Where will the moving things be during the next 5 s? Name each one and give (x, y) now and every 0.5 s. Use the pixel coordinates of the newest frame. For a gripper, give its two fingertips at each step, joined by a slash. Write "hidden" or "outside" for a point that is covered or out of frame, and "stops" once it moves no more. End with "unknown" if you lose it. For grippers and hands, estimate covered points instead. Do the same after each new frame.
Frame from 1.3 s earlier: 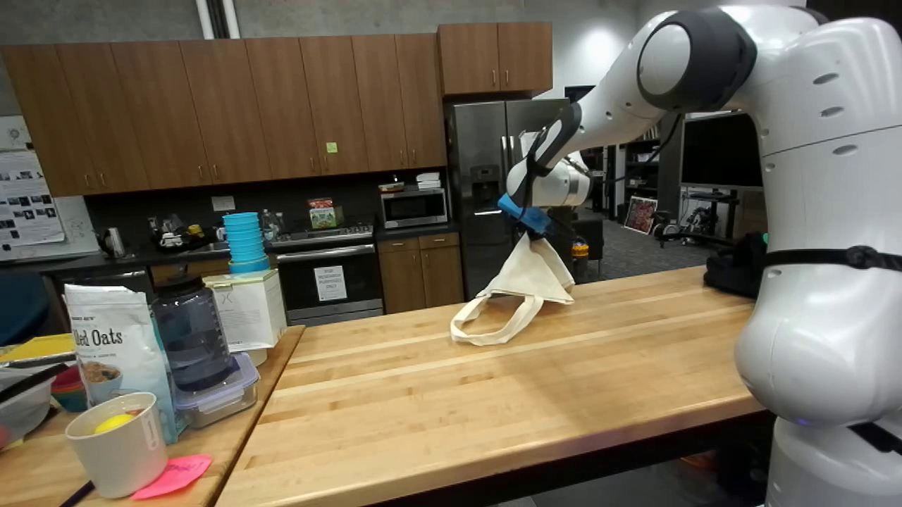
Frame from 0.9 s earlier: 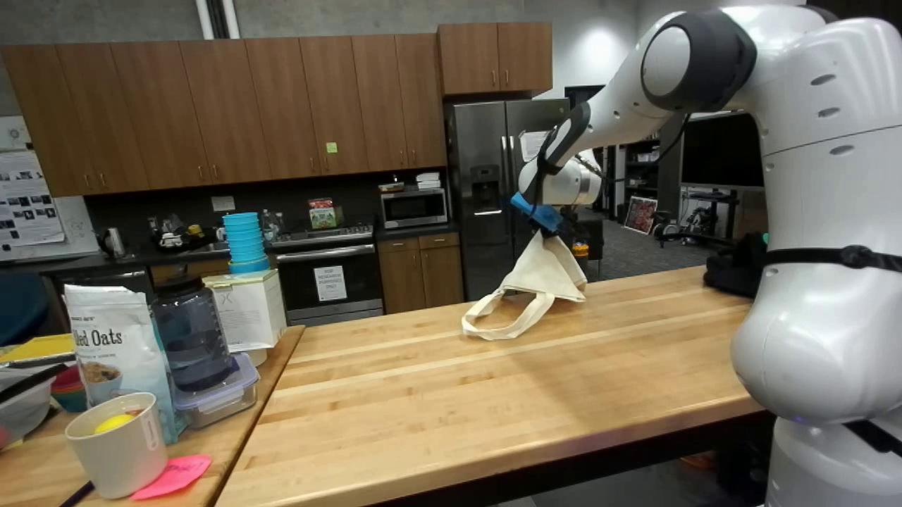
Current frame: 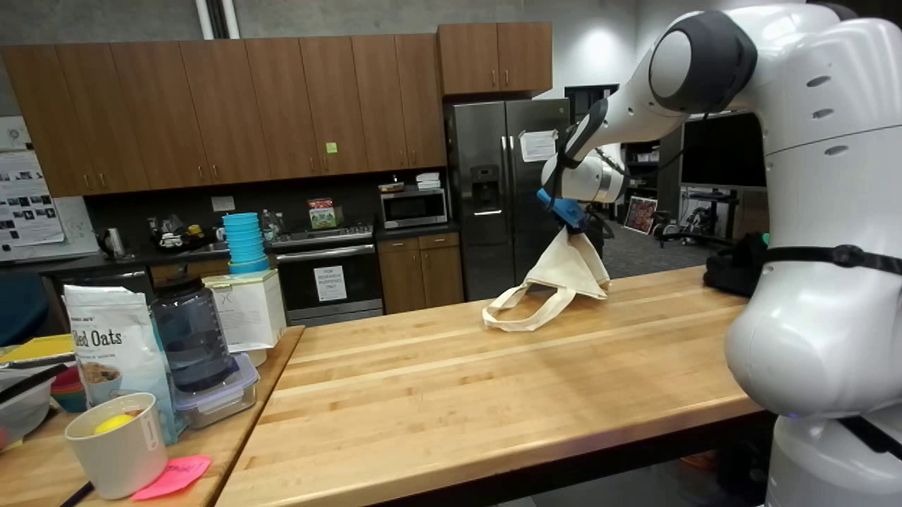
cream canvas tote bag: (558, 277) (565, 276) (570, 274) stops
gripper: (563, 238)/(562, 238) (571, 237)/(570, 237) (577, 236)/(576, 235) stops

